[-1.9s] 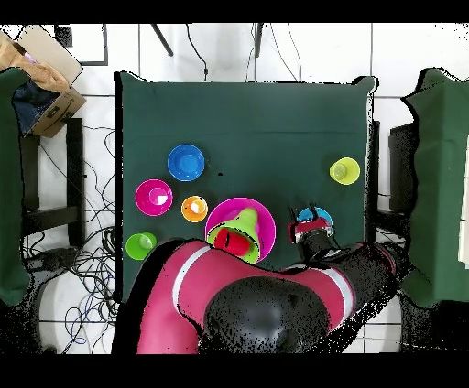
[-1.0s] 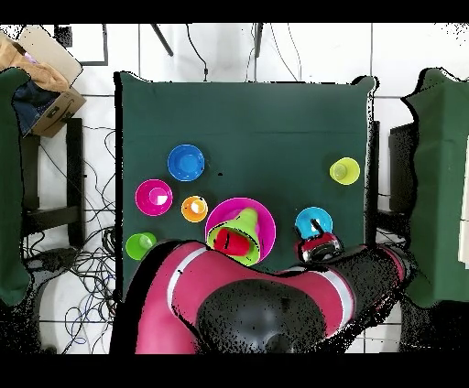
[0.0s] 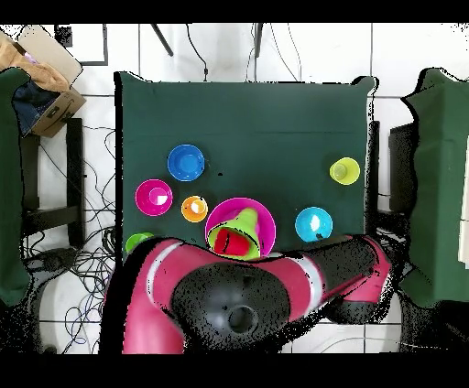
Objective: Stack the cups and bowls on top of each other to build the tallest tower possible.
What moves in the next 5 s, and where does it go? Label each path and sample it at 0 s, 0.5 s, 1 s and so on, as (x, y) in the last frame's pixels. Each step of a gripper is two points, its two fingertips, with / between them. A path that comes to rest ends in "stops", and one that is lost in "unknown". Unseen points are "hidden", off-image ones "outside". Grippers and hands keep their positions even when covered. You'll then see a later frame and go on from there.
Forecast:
black two-finger gripper: (302, 243)/(319, 236) (295, 245)/(311, 238) (295, 246)/(311, 239) (302, 248)/(318, 241) (306, 249)/(323, 242) (307, 248)/(324, 242) (308, 247)/(324, 242) (306, 247)/(323, 242) (300, 246)/(316, 240) (292, 245)/(309, 239) (295, 243)/(311, 236)

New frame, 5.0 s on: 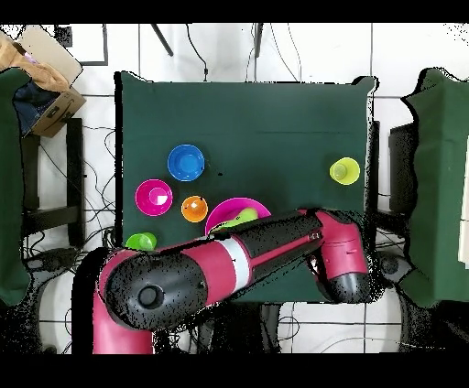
black two-finger gripper: (295, 243)/(311, 236) (308, 247)/(325, 241) (308, 248)/(325, 242) (305, 247)/(322, 240) (305, 246)/(322, 240) (306, 245)/(323, 238) (306, 245)/(323, 238) (305, 242)/(321, 236) (297, 241)/(314, 235) (296, 241)/(313, 234) (298, 238)/(315, 231)

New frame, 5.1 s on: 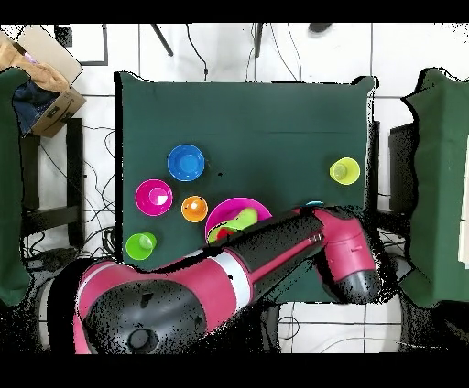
black two-finger gripper: (299, 237)/(315, 230) (303, 223)/(319, 214) (306, 217)/(322, 208) (311, 218)/(328, 209) (313, 220)/(329, 212) (313, 220)/(329, 212) (314, 220)/(331, 213) (317, 220)/(334, 214) stops

